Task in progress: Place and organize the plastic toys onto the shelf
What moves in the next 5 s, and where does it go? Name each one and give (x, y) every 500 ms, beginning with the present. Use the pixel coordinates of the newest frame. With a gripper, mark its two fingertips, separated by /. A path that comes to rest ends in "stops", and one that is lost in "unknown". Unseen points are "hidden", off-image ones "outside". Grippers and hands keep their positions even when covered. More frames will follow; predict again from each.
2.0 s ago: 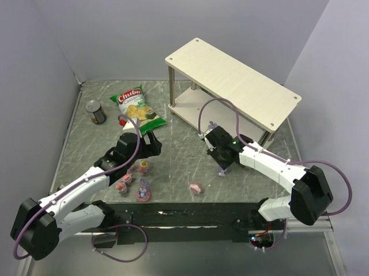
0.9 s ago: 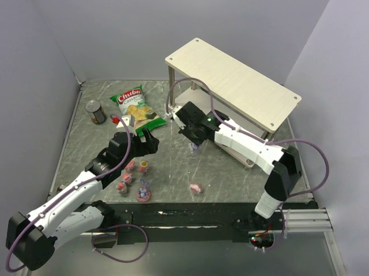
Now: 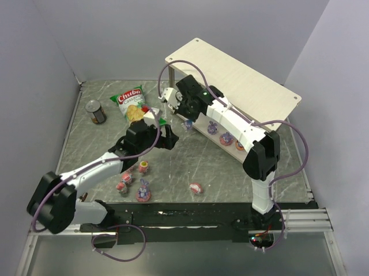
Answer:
small purple bunny toy in blue outfit: (188, 125) (191, 132) (191, 132) (192, 131) (190, 131) (186, 131) (186, 131) (187, 131) (187, 126) (187, 118) (195, 109)
robot's left gripper: (162, 132)/(178, 137) (176, 119)/(190, 130) (184, 123)/(195, 134) (183, 121)/(196, 133) (179, 127)/(193, 139) (175, 123)/(190, 135) (179, 124)/(191, 134) (185, 128)/(190, 133) (186, 129)/(191, 133) (186, 119)/(191, 122) (196, 110)/(201, 112)
robot's right gripper: (190, 117)/(190, 117) (191, 124)/(191, 124) (190, 125)/(190, 125) (193, 125)/(193, 125) (193, 123)/(193, 123) (189, 123)/(189, 123) (188, 124)/(188, 124) (188, 123)/(188, 123) (187, 124)/(192, 116) (196, 104)/(208, 95) (207, 111)/(221, 103)

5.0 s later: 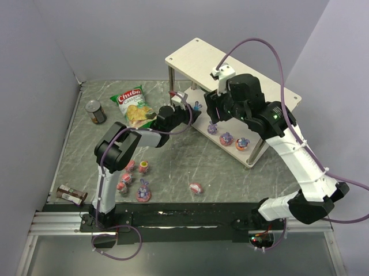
small purple bunny toy in blue outfit: (196, 108) (201, 110) (202, 111) (202, 111) (202, 111) (202, 113) (201, 114) stops
robot's left gripper: (196, 110)/(201, 112) (201, 113)/(205, 116) (202, 113)/(206, 116) (202, 114)/(206, 116) (202, 114)/(206, 116) (202, 115)/(207, 118) (200, 116)/(207, 119) (197, 115)/(206, 121) (196, 119)/(203, 123) (195, 119)/(200, 123) (190, 118)/(199, 124)
robot's right gripper: (208, 111)/(222, 104) (212, 114)/(227, 106) (213, 113)/(228, 106) (215, 111)/(230, 104) (215, 111)/(230, 104) (215, 111)/(230, 104) (214, 111)/(229, 104) (213, 113)/(229, 106) (213, 116)/(229, 109) stops

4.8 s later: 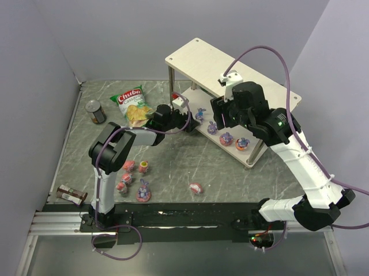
purple bunny toy on pink base: (144, 191) (144, 191) (144, 191) (144, 191) (144, 191) (144, 191) (145, 191) (158, 166) (177, 135) (182, 136) (183, 134)
robot's left gripper: (190, 118)/(199, 124) (190, 119)/(196, 123) (189, 118)/(194, 121) (179, 118)/(188, 123) (131, 103)/(152, 104) (90, 111)/(114, 104) (93, 113)/(117, 110) (114, 115)/(136, 118) (154, 120)/(167, 134) (176, 118)/(186, 134) (186, 123)/(188, 128)
robot's right gripper: (215, 117)/(230, 111) (215, 118)/(230, 111) (215, 118)/(230, 111) (211, 117)/(227, 110) (169, 149)/(180, 137) (143, 182)/(149, 172) (142, 185)/(142, 185) (160, 152)/(161, 151) (182, 126)/(183, 125) (183, 126)/(185, 126) (184, 123)/(185, 122)

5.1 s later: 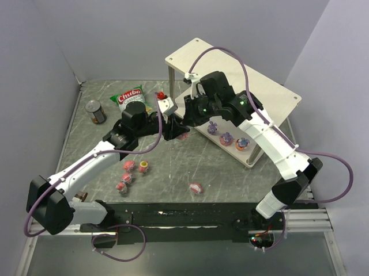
purple bunny toy on pink base: (183, 133) (182, 124) (184, 112) (186, 106) stops
robot's left gripper: (186, 123)/(188, 128) (183, 117)/(188, 122) (183, 105)/(188, 108) (187, 102)/(192, 105) (188, 101)/(193, 104) (188, 102)/(196, 106) (188, 101)/(197, 107) (176, 99)/(185, 104) (177, 110)/(180, 111) (183, 113)/(183, 113) (184, 111)/(184, 111)
robot's right gripper: (184, 123)/(185, 122) (188, 115)/(202, 110) (209, 108)/(225, 105) (213, 111)/(229, 108) (215, 111)/(232, 107) (216, 111)/(232, 108) (215, 112)/(232, 108) (213, 114)/(229, 111) (211, 116)/(227, 113) stops

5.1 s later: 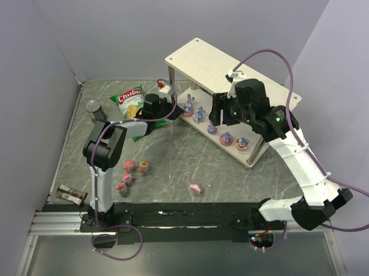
round pink and white toy: (196, 188) (196, 188) (196, 188) (196, 188) (196, 188) (196, 188) hidden hidden (252, 108) (253, 98) (252, 101)
robot's left gripper: (184, 111)/(184, 111) (183, 110)/(183, 110) (167, 100)/(177, 103) (145, 97)/(163, 99) (139, 105)/(158, 107) (141, 106)/(159, 109) (147, 101)/(165, 104) (158, 98)/(174, 103) (164, 94)/(179, 101) (174, 93)/(190, 102) (179, 84)/(194, 94)
robot's right gripper: (210, 116)/(226, 114) (210, 117)/(226, 114) (201, 132)/(218, 125) (188, 188)/(201, 173) (187, 194)/(198, 184) (193, 188)/(199, 182) (212, 116)/(220, 110) (250, 107)/(261, 100) (249, 109)/(257, 102) (249, 100)/(257, 94) (248, 102)/(257, 97)

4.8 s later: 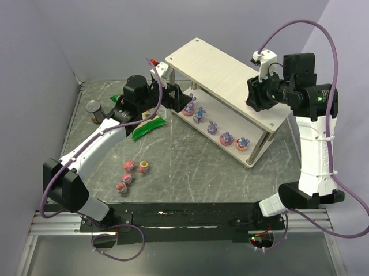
round pink and white toy: (252, 101) (251, 99) (250, 98) (245, 99) (226, 103) (211, 107) (204, 111) (201, 112) hidden hidden (198, 99)
robot's left gripper: (176, 88)/(192, 98) (183, 83)/(197, 93) (184, 84)/(198, 94) (184, 84)/(198, 95) (196, 82)/(209, 97) (189, 104)/(199, 125) (196, 104)/(205, 128) (198, 106)/(204, 120) (197, 106)/(202, 116) (197, 102)/(203, 111) (196, 100)/(203, 108)
robot's right gripper: (248, 102)/(257, 97) (248, 99)/(257, 94) (245, 97)/(254, 92) (245, 96)/(254, 92) (226, 101)/(233, 96) (206, 107)/(212, 103) (199, 114)/(205, 111) (195, 115)/(200, 112) (194, 112)/(199, 109) (196, 108)/(203, 105) (196, 105)/(204, 102)

